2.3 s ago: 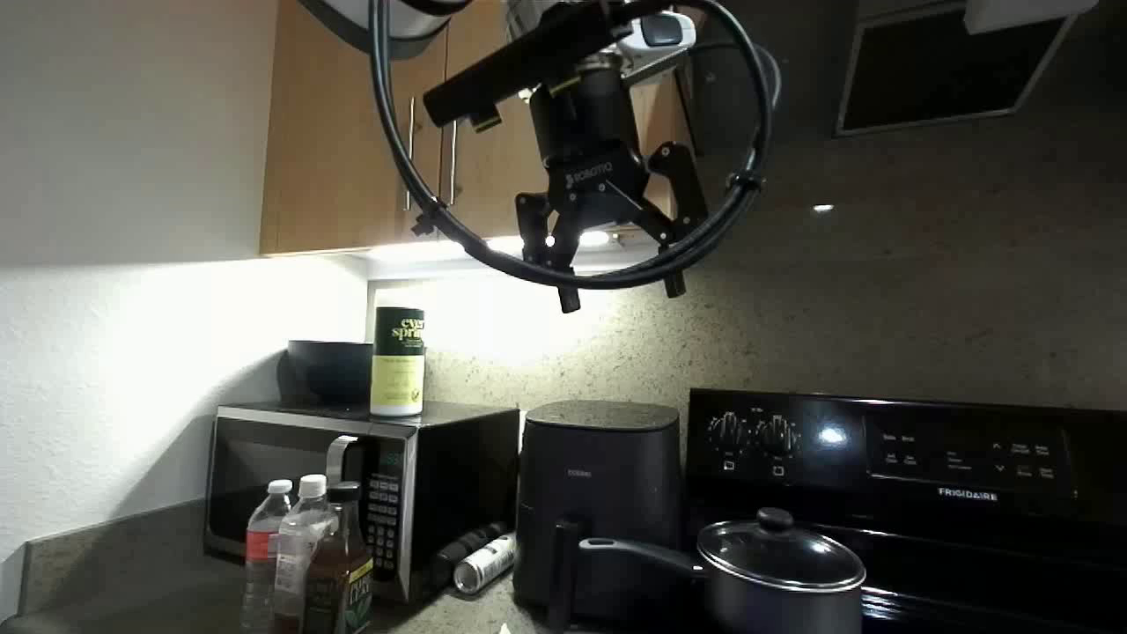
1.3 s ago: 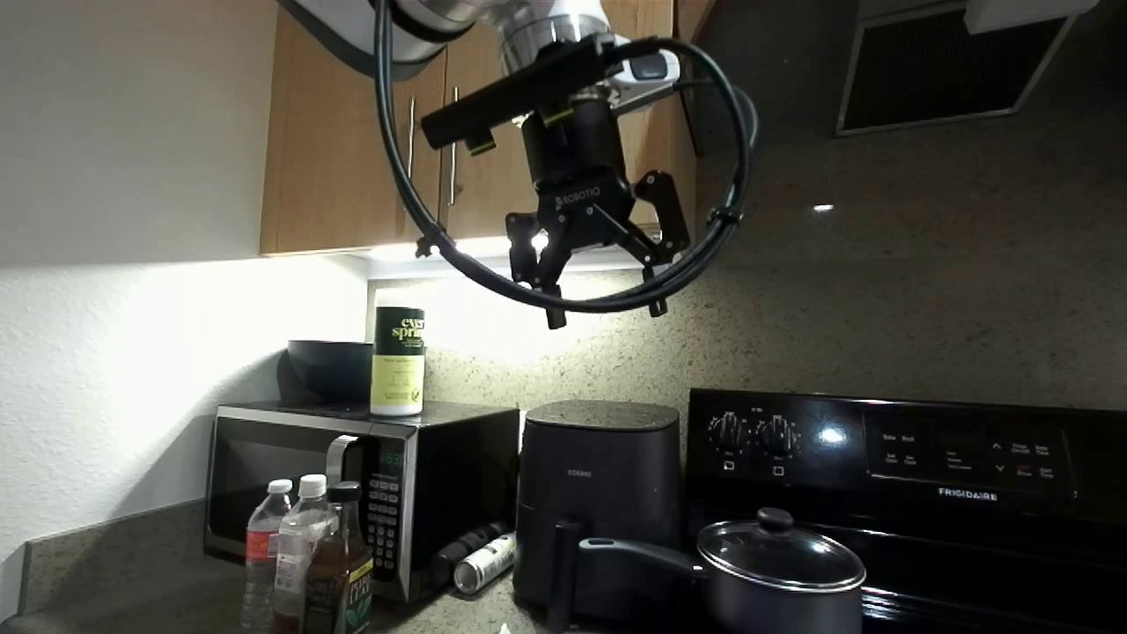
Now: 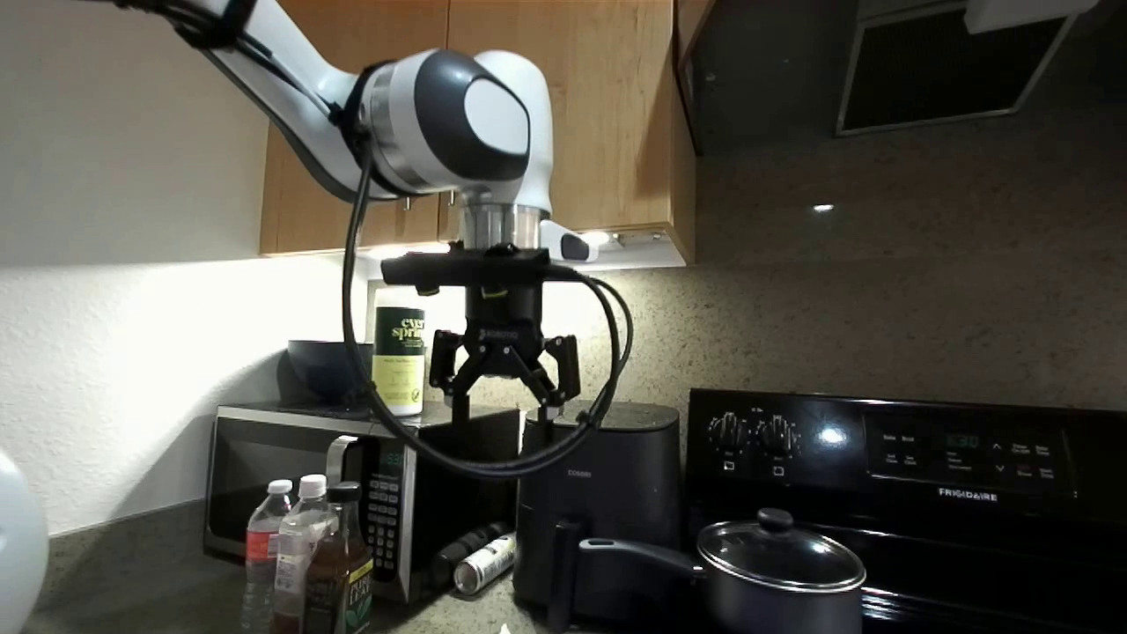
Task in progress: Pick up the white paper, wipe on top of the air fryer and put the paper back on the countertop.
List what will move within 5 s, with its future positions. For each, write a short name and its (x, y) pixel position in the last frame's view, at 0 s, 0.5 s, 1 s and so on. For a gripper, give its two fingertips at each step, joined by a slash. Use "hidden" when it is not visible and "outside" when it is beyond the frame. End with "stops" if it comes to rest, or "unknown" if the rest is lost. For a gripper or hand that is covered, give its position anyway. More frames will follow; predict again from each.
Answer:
white paper towel: (505, 632) (505, 632) (505, 632) (505, 632) (505, 632) (505, 632) (505, 632) hidden (511, 629) (504, 567) (504, 466)
gripper: (544, 444)/(466, 434) (527, 499)/(451, 487) (533, 512)/(458, 500) (535, 602)/(461, 588) (535, 608)/(462, 594) outside outside outside outside (512, 563)/(510, 563) (507, 450)/(506, 450)

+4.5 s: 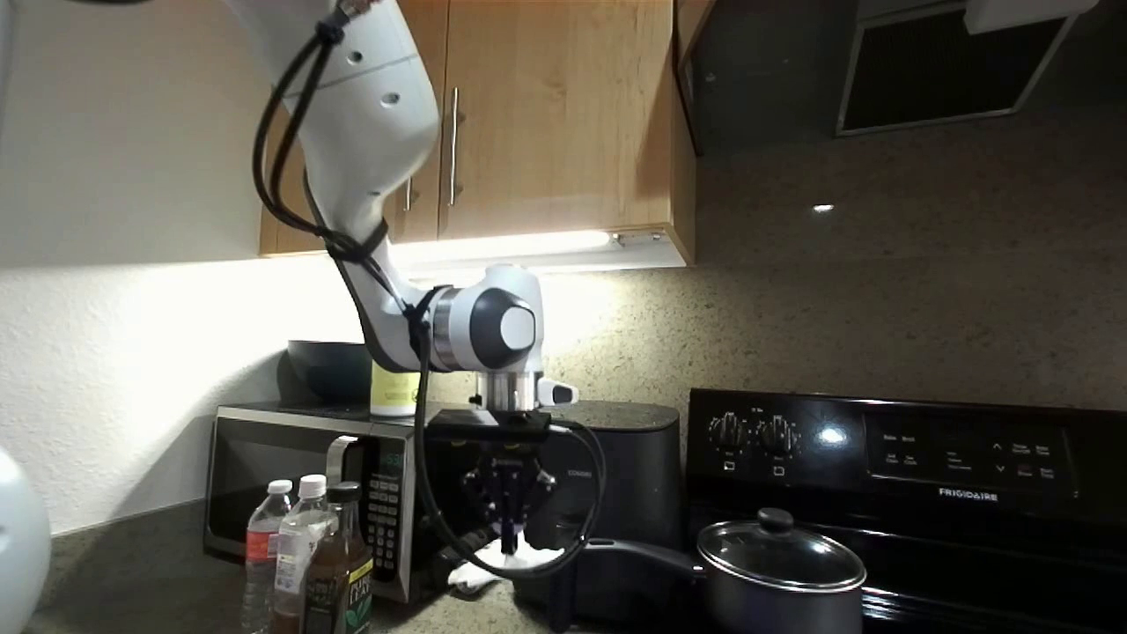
white paper towel: (504, 562) (504, 459) (522, 428) (542, 405) (546, 409) (556, 410) (621, 413) (630, 411) (596, 406) stops
gripper: (511, 554)/(510, 553) (507, 447)/(506, 447) (519, 425)/(518, 425) (541, 399)/(540, 399) (544, 404)/(543, 404) (559, 417)/(558, 417) (621, 414)/(620, 414) (635, 420)/(634, 420) (589, 414)/(588, 414) (580, 412)/(579, 412) (578, 407)/(577, 407)

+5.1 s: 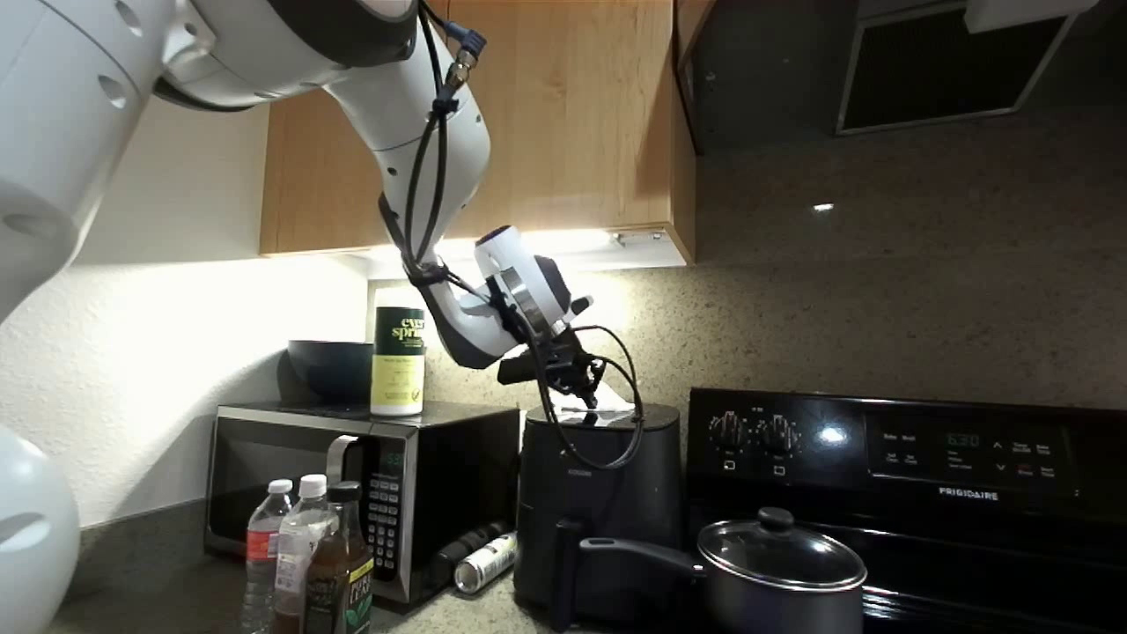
white paper towel: (597, 402) (605, 403) (614, 404) (620, 405) (593, 404) (567, 403) (598, 403) (624, 404) (596, 407) (594, 416) (563, 416)
gripper: (593, 406)/(592, 407) (642, 410)/(641, 411) (633, 416)/(632, 416) (620, 414)/(619, 414) (600, 407)/(599, 407) (565, 403)/(564, 403) (608, 403)/(607, 403) (634, 405)/(633, 406) (593, 413)/(592, 413) (604, 412)/(603, 413) (557, 411)/(556, 411)

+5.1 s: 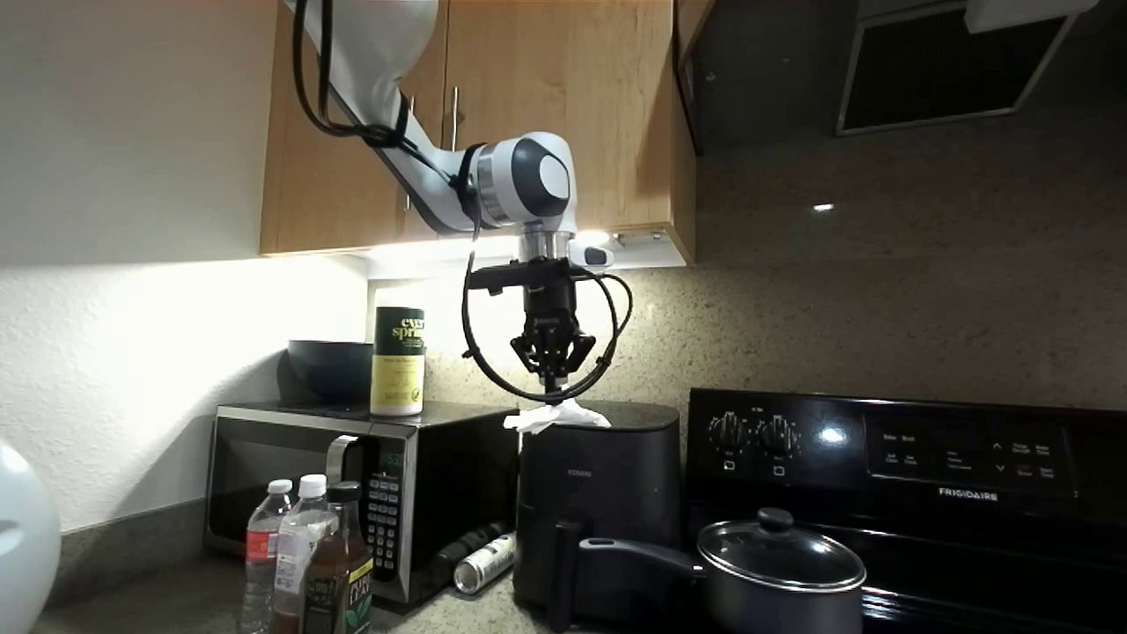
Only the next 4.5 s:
white paper towel: (557, 416) (545, 422) (502, 495) (488, 537) (474, 580) hidden hidden hidden hidden hidden
gripper: (556, 406)/(555, 406) (546, 409)/(545, 409) (503, 479)/(501, 479) (499, 480)/(497, 480) (475, 554)/(474, 554) (465, 597)/(464, 596) outside outside outside outside

